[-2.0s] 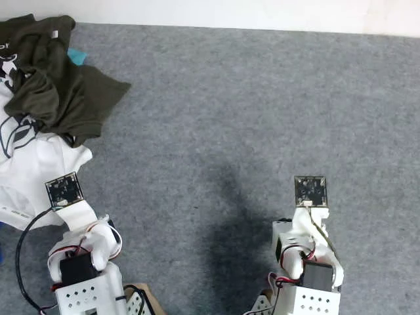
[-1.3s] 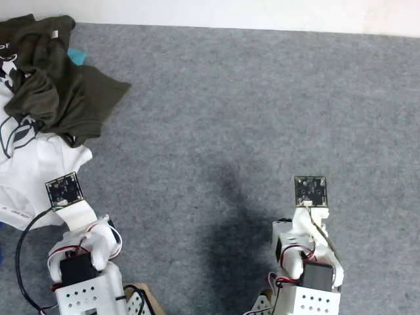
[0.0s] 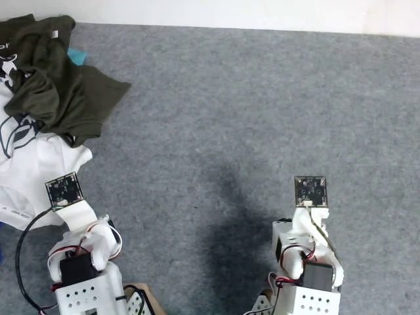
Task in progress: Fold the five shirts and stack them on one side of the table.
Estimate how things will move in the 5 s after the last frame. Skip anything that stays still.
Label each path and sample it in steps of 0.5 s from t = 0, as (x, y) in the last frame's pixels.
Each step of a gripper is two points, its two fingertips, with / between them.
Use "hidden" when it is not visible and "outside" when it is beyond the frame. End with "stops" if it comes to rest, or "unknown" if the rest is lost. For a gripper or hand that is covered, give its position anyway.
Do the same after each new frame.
left gripper: (100, 230)/(94, 232) (100, 230)/(94, 232) (100, 230)/(94, 232) (100, 230)/(94, 232) (100, 230)/(94, 232) (100, 229)/(94, 231) (99, 214)/(92, 216) (92, 206)/(84, 209) (71, 200)/(55, 206) (62, 215)/(38, 226) (57, 215)/(35, 225)
right gripper: (284, 220)/(291, 220) (284, 220)/(291, 220) (284, 220)/(291, 220) (284, 220)/(291, 220) (284, 220)/(291, 220) (284, 219)/(291, 219) (285, 205)/(292, 205) (282, 199)/(288, 199) (273, 211)/(279, 210) (256, 214)/(262, 213) (248, 216)/(254, 214)

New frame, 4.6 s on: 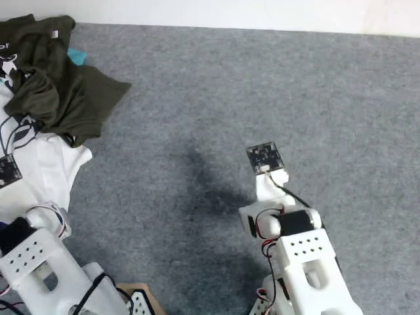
white printed T-shirt: (31, 157) (31, 157) (31, 156) (32, 156) (32, 156) (35, 151) (128, 121) (164, 145) (199, 169) (214, 179) (216, 179)
dark olive printed T-shirt: (56, 79) (56, 79) (56, 79) (56, 79) (56, 79) (56, 79) (69, 62) (72, 65) (76, 68) stops
left gripper: (60, 219)/(34, 230) (56, 214)/(35, 224) (52, 210)/(36, 218) (51, 209)/(40, 215) (50, 209)/(45, 211) (82, 192)/(77, 194) (200, 141)/(194, 138) (233, 142)/(220, 136) (266, 142)/(246, 134) (236, 146)/(210, 140) (162, 152)/(133, 152)
right gripper: (253, 215)/(259, 213) (247, 216)/(253, 214) (242, 217)/(248, 214) (241, 218)/(247, 215) (241, 219)/(247, 217) (241, 222)/(247, 219) (264, 207)/(270, 207) (271, 203)/(278, 204) (278, 200)/(285, 202) (275, 198)/(282, 199) (266, 196)/(273, 196)

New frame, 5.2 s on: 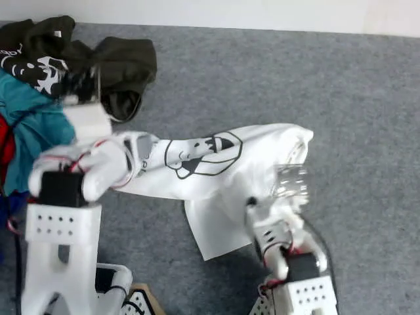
left gripper: (143, 156)/(115, 158) (127, 172)/(101, 177) (127, 175)/(108, 179) (144, 157)/(136, 159) (153, 129)/(144, 131) (136, 125)/(118, 134) (121, 138)/(102, 150) (108, 154)/(89, 167) (110, 159)/(94, 171) (123, 145)/(115, 150) (135, 128)/(130, 131)
right gripper: (251, 198)/(259, 197) (229, 205)/(237, 202) (235, 203)/(242, 200) (236, 203)/(244, 200) (238, 201)/(246, 199) (238, 200)/(245, 198) (238, 199)/(245, 198) (238, 199)/(245, 198) (253, 195)/(261, 194) (257, 194)/(264, 194) (252, 199)/(265, 197)

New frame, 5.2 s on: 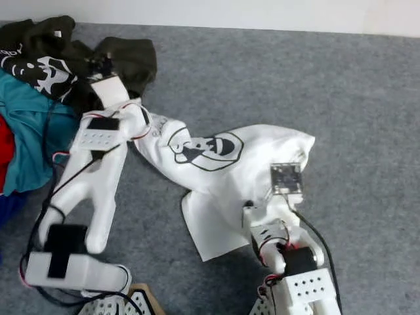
white printed T-shirt: (221, 173) (220, 173) (220, 175) (220, 175) (220, 175) (220, 171) (222, 159) (216, 152) (215, 150) stops
left gripper: (138, 120)/(133, 123) (129, 125)/(125, 128) (129, 123)/(124, 127) (129, 123)/(124, 127) (129, 123)/(124, 127) (129, 123)/(124, 127) (129, 110)/(124, 114) (121, 114)/(116, 117) (124, 117)/(106, 131) (125, 141)/(103, 155) (134, 154)/(110, 162)
right gripper: (249, 201)/(264, 199) (211, 253)/(228, 235) (201, 266)/(213, 241) (198, 259)/(210, 240) (201, 255)/(206, 249) (209, 238)/(214, 233) (250, 196)/(256, 194) (281, 160)/(288, 159) (287, 136)/(294, 136) (299, 122)/(306, 124) (300, 123)/(307, 125)

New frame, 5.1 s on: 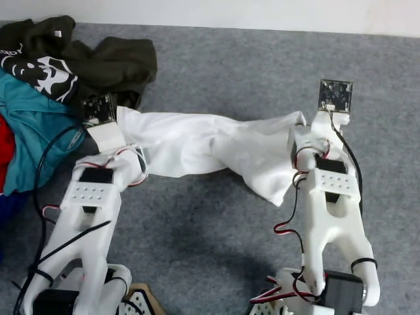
white printed T-shirt: (217, 148) (217, 147) (217, 146) (215, 145) (206, 142) (197, 140) (173, 152) (184, 188) (204, 208) (224, 228) (224, 228)
left gripper: (136, 156)/(112, 162) (138, 151)/(117, 156) (137, 139)/(128, 141) (132, 129)/(126, 132) (109, 107)/(103, 110) (87, 85)/(79, 89) (33, 83)/(24, 83) (12, 98)/(2, 97) (76, 111)/(59, 114) (141, 125)/(117, 131) (182, 136)/(161, 137)
right gripper: (299, 124)/(306, 125) (298, 123)/(305, 125) (296, 124)/(303, 125) (297, 125)/(305, 126) (309, 124)/(318, 126) (322, 123)/(331, 125) (352, 133)/(364, 135) (381, 154)/(395, 152) (351, 152)/(363, 152) (322, 150)/(331, 152) (321, 153)/(330, 156)

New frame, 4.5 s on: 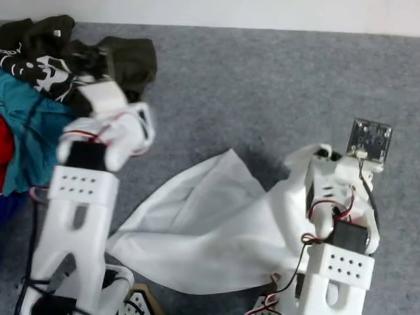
white printed T-shirt: (224, 228) (224, 228) (224, 228) (224, 228) (225, 221) (226, 214) stops
left gripper: (141, 125)/(117, 131) (182, 136)/(161, 137) (223, 147)/(205, 144) (224, 152)/(217, 150) (220, 135)/(215, 135) (217, 119)/(212, 119) (206, 123)/(193, 123) (204, 137)/(186, 135) (203, 141)/(188, 140) (206, 141)/(194, 140) (209, 142)/(201, 141)
right gripper: (322, 150)/(331, 152) (321, 153)/(330, 156) (320, 157)/(329, 159) (320, 157)/(329, 159) (321, 157)/(330, 159) (322, 156)/(331, 159) (330, 155)/(338, 157) (328, 158)/(337, 161) (327, 160)/(335, 162) stops

